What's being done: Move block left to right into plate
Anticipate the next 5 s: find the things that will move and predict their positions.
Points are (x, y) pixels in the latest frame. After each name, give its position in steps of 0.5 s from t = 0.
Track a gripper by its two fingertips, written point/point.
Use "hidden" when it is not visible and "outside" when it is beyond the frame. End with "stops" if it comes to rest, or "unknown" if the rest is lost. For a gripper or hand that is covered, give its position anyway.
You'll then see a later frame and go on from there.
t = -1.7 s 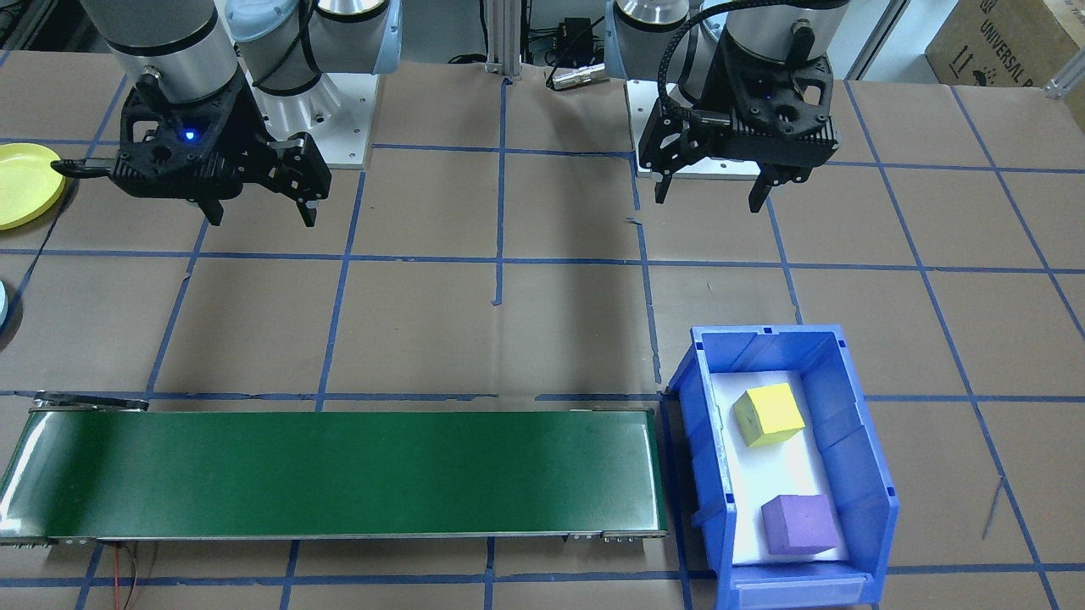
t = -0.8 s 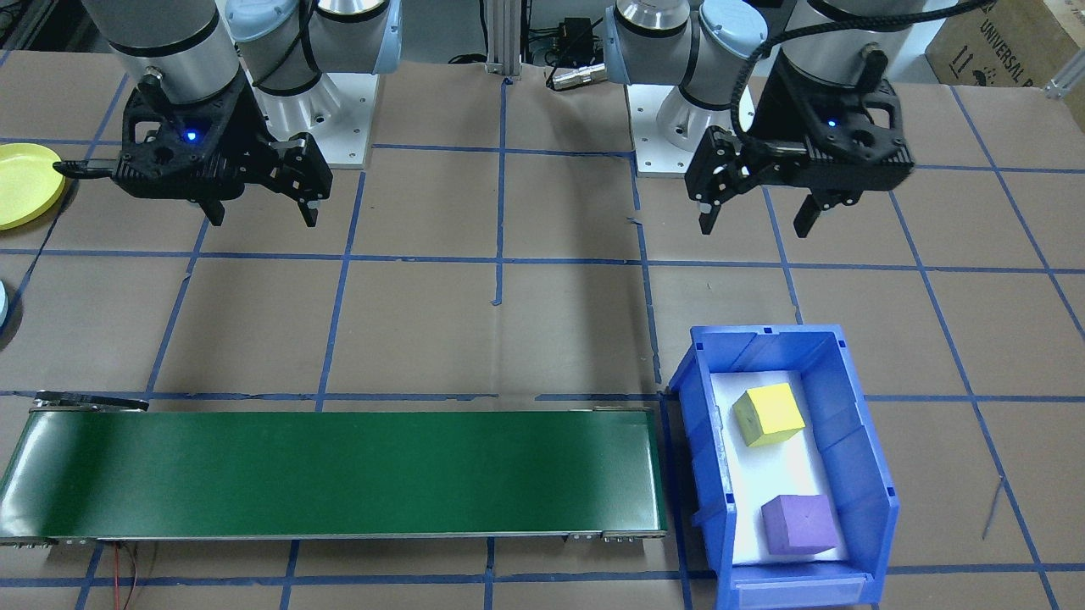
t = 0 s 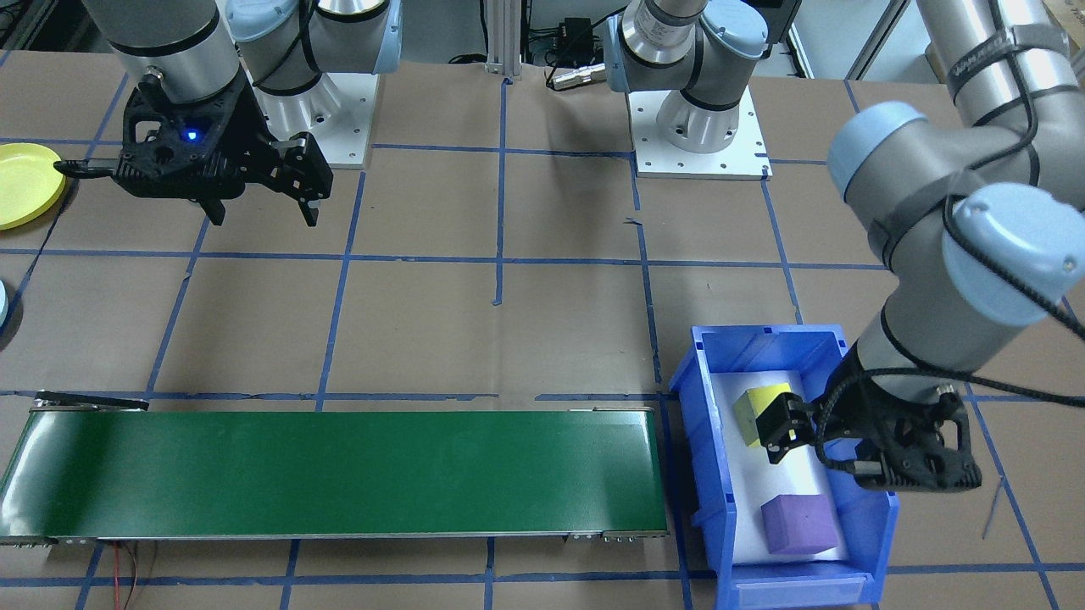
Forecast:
purple block: (798, 524) (798, 524) (798, 524) (801, 513) (806, 493) (811, 473) (732, 458) (609, 456) (586, 462) (561, 461) (537, 459)
right gripper: (773, 463)/(866, 480) (769, 491)/(854, 507) (765, 520)/(842, 535) (766, 524)/(837, 538) (772, 504)/(839, 516) (778, 485)/(841, 493) (702, 470)/(761, 475) (580, 465)/(636, 469) (580, 468)/(639, 472) (651, 456)/(724, 463) (721, 444)/(807, 454)

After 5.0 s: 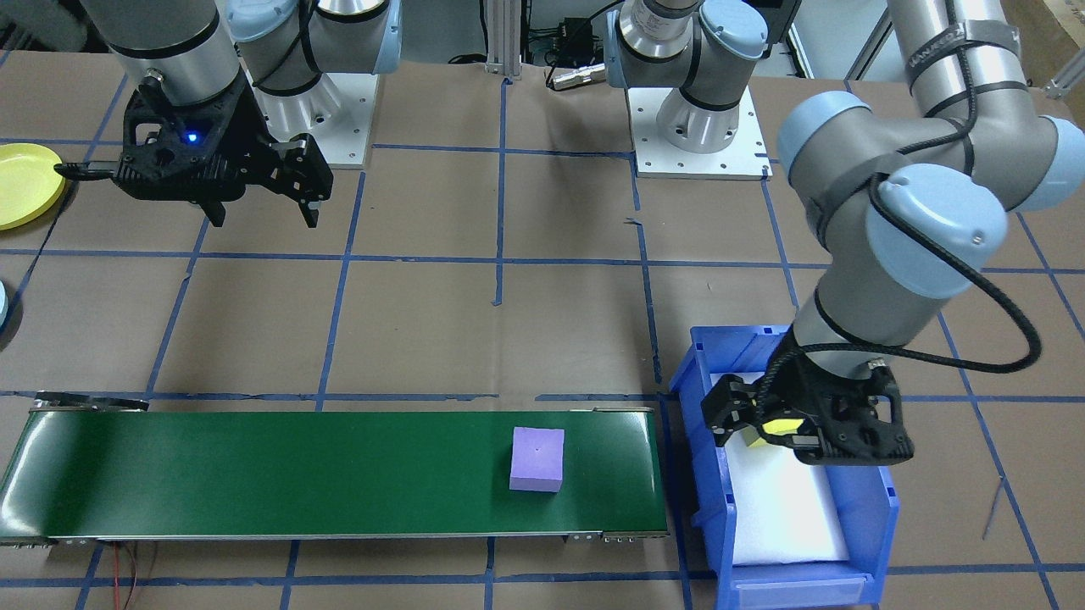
purple block: (537, 459) (506, 459) (475, 459) (446, 459) (418, 460) (389, 460) (361, 461) (334, 461) (306, 461) (278, 461) (249, 461)
yellow block: (768, 415) (768, 415) (768, 415) (766, 417) (747, 421) (704, 427) (657, 434) (600, 443) (580, 456) (557, 464) (529, 464)
left gripper: (220, 225)/(314, 225) (220, 226)/(313, 226) (218, 228)/(311, 227) (212, 238)/(304, 235) (178, 275)/(268, 269) (103, 353)/(188, 345) (46, 421)/(126, 411) (76, 441)/(148, 432) (91, 443)/(161, 432) (101, 445)/(169, 433) (104, 447)/(171, 434)
right gripper: (721, 444)/(807, 454) (732, 434)/(810, 445) (742, 425)/(813, 437) (739, 425)/(802, 435) (720, 427)/(778, 435) (676, 430)/(734, 438) (630, 434)/(687, 442) (573, 445)/(631, 452) (569, 434)/(636, 440) (577, 401)/(652, 408) (603, 338)/(685, 344)

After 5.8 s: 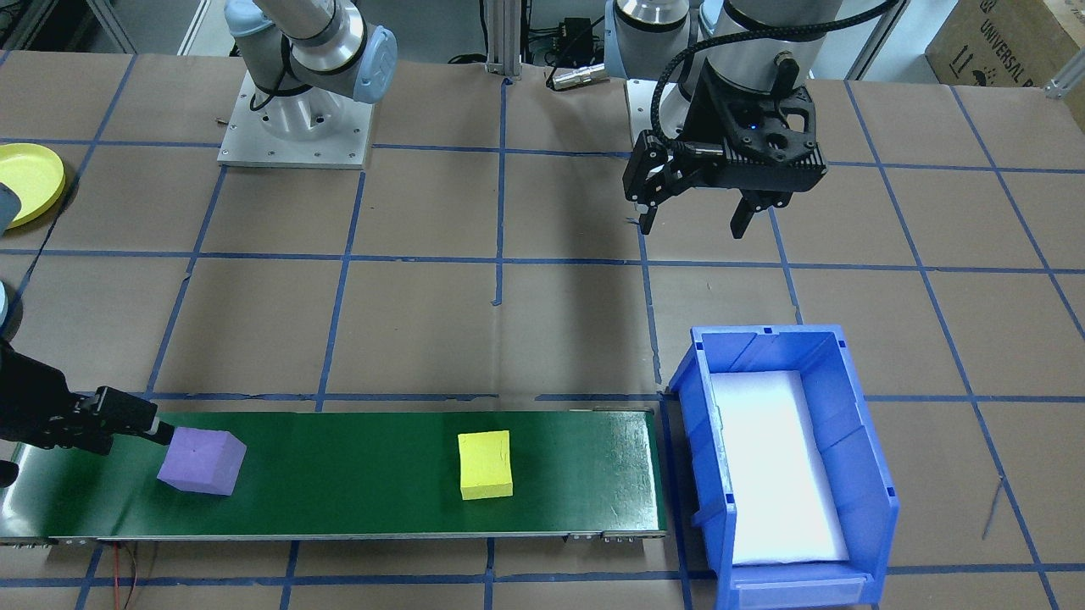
purple block: (202, 461) (171, 462) (140, 462) (105, 457) (70, 452) hidden hidden hidden hidden hidden hidden
yellow block: (485, 464) (456, 464) (427, 464) (400, 464) (372, 464) (346, 464) (320, 464) (290, 464) (259, 464) (229, 464) (199, 464)
left gripper: (108, 451)/(175, 437) (107, 455)/(175, 446) (103, 459)/(172, 454) (76, 452)/(137, 451) (48, 445)/(102, 448) outside outside outside outside outside (11, 411)/(60, 403)
right gripper: (646, 234)/(737, 239) (657, 235)/(751, 239) (668, 235)/(763, 239) (665, 231)/(760, 236) (663, 228)/(757, 234) (662, 225)/(755, 233) stops

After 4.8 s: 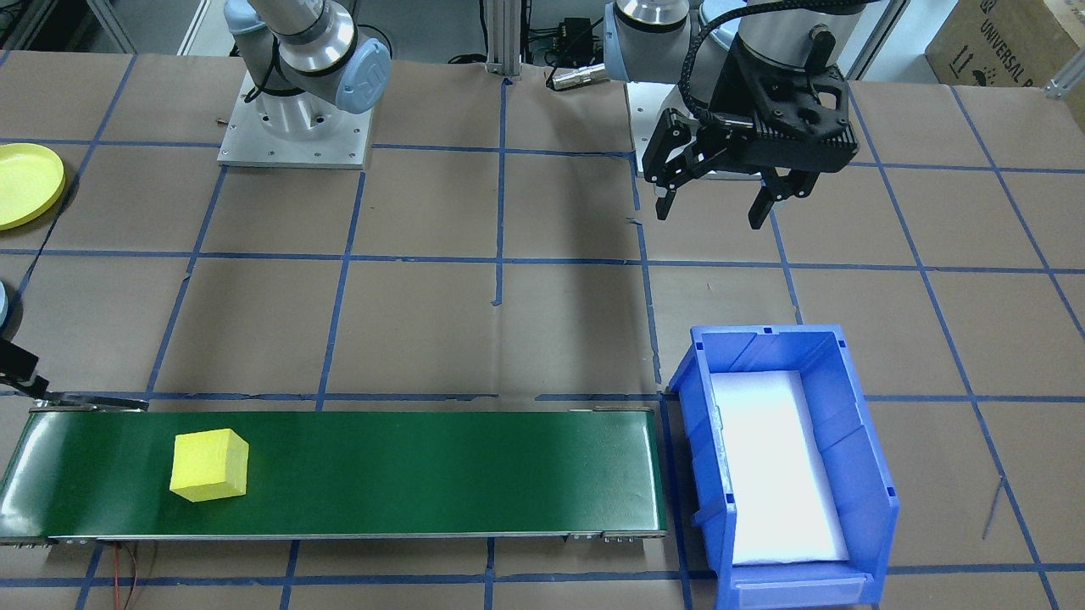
yellow block: (209, 464) (179, 464) (149, 464) (106, 446) (52, 410) (14, 385) hidden (0, 180) (10, 183) (20, 186) (20, 186)
left gripper: (0, 403)/(46, 395) (37, 428)/(93, 422) (75, 454)/(140, 449) (72, 449)/(136, 445) (30, 414)/(84, 411) (0, 390)/(47, 386) outside outside outside (3, 195)/(20, 180) (22, 232)/(70, 223)

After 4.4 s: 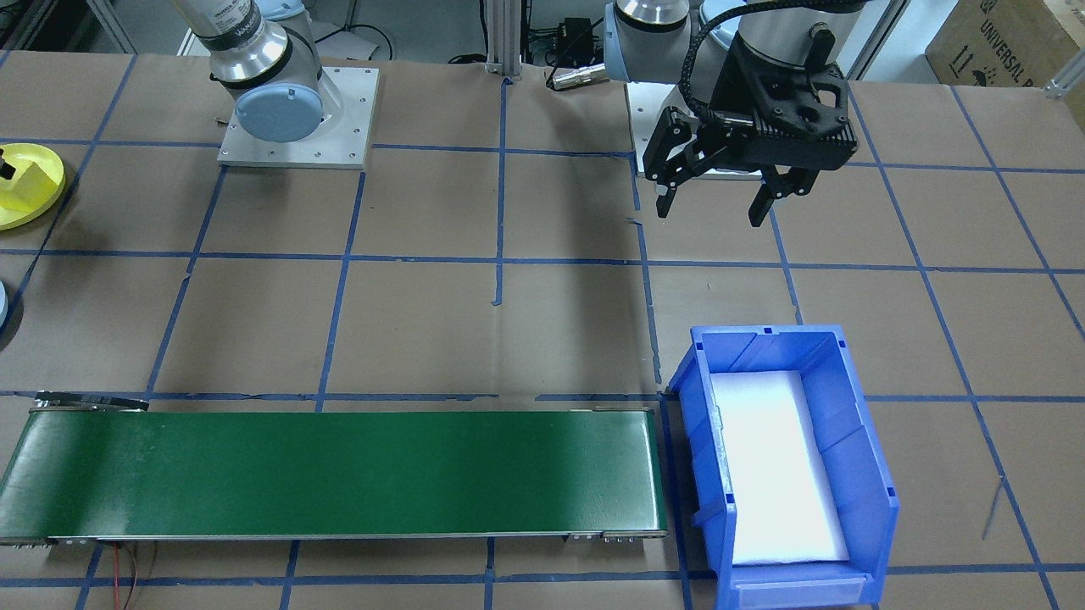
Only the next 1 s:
left gripper: (0, 190)/(14, 175) (19, 227)/(64, 217) (38, 265)/(114, 260)

